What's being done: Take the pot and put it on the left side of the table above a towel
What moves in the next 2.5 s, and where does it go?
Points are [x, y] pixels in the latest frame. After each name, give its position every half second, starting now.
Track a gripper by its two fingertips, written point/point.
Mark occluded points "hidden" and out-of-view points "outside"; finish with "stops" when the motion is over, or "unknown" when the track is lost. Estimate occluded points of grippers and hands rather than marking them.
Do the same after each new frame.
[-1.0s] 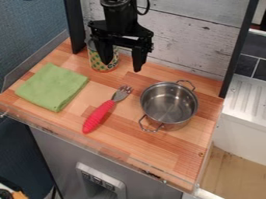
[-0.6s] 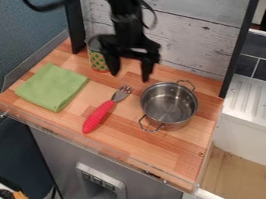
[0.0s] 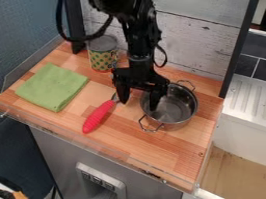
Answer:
silver metal pot: [169, 106] [169, 105] [169, 99] [144, 92] [103, 85] [63, 78]
black robot gripper: [124, 103]/[153, 111] [131, 107]/[148, 113] [136, 101]/[146, 104] [115, 95]/[122, 97] [77, 89]/[85, 92] [40, 84]/[47, 87]

